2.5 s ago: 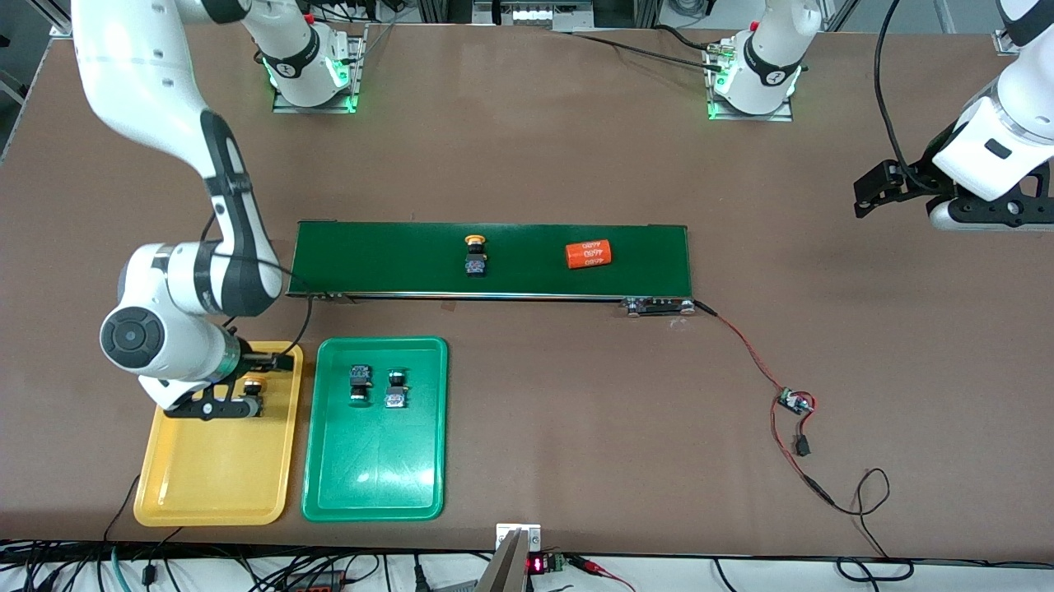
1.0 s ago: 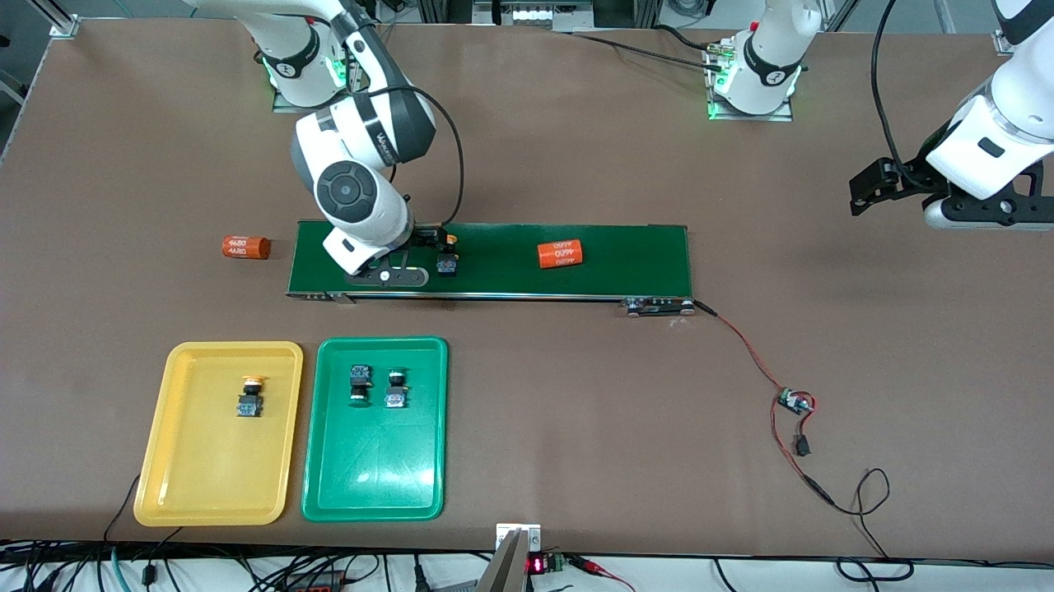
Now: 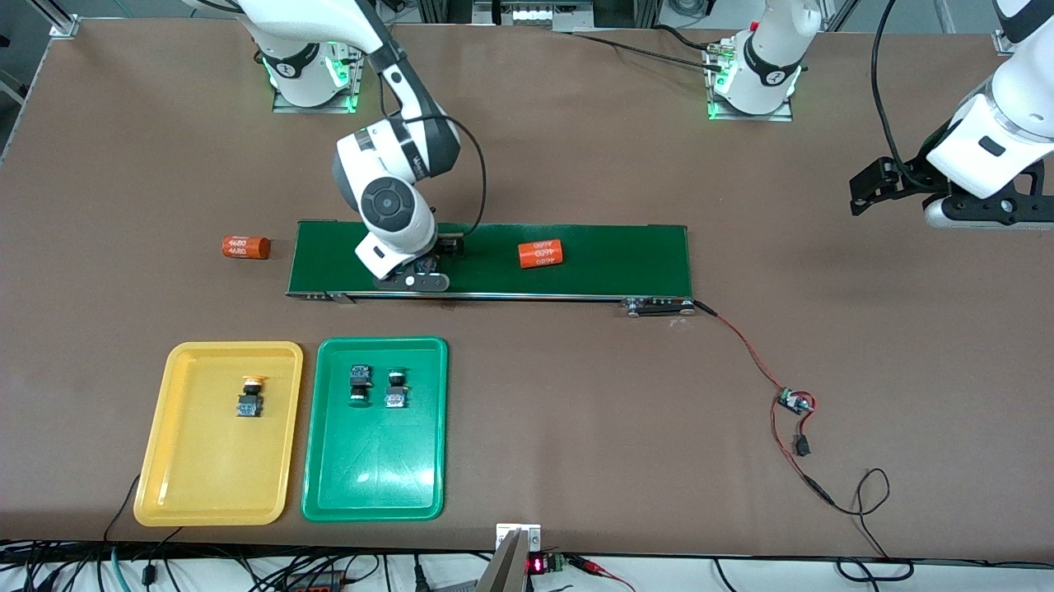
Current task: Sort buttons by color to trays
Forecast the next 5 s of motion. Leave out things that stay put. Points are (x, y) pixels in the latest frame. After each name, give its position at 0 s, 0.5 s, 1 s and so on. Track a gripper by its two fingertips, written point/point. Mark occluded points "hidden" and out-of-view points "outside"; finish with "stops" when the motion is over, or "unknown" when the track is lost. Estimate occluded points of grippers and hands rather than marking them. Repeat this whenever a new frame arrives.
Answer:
yellow-capped push button: (427, 258) (384, 281) (341, 304) (297, 327) (230, 360) (196, 383) (205, 389) stops
orange cylinder with white print: (540, 253) (531, 253) (521, 253) (512, 253) (503, 253) (493, 253) (483, 253) (474, 253) (464, 252) (453, 252) (443, 252)
robot's right gripper: (403, 251)/(447, 253) (398, 263)/(422, 265) (388, 282)/(408, 284) (283, 336)/(305, 339) (206, 365)/(228, 366) (177, 392)/(200, 392) (195, 395)/(220, 395) (171, 404)/(221, 405) (151, 371)/(207, 369) (123, 314)/(182, 312) (77, 265)/(144, 263)

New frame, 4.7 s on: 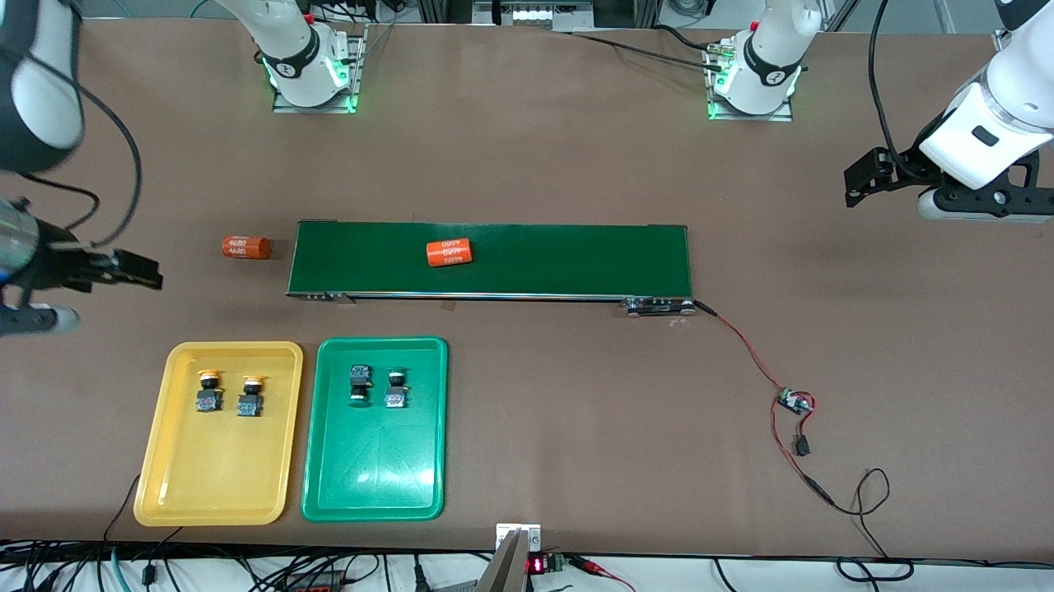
orange cylinder with white print: (448, 252) (439, 252) (429, 252) (420, 252) (410, 252) (400, 252) (391, 252) (381, 251) (372, 251) (363, 250) (353, 250)
robot's right gripper: (93, 286)/(157, 284) (76, 257)/(141, 257) (62, 241)/(128, 241) (59, 230)/(126, 230) (58, 229)/(125, 229) (65, 230)/(132, 229) (79, 231)/(146, 229) (77, 219)/(145, 217) stops

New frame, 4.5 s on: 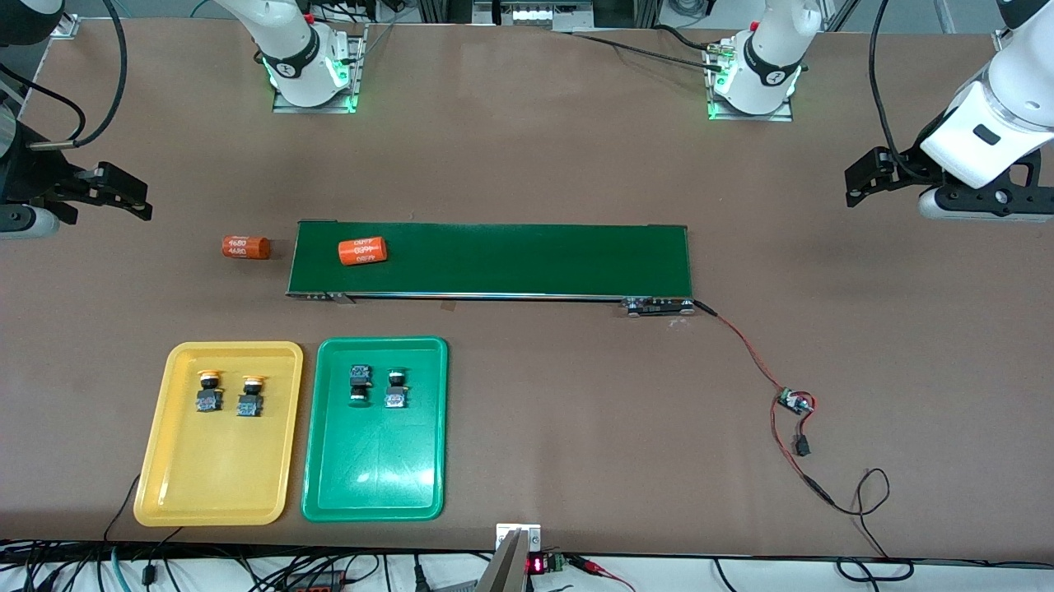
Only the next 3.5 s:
orange cylinder with white print: (362, 250) (352, 250) (343, 250) (333, 250) (323, 250) (314, 250) (304, 250) (295, 249)

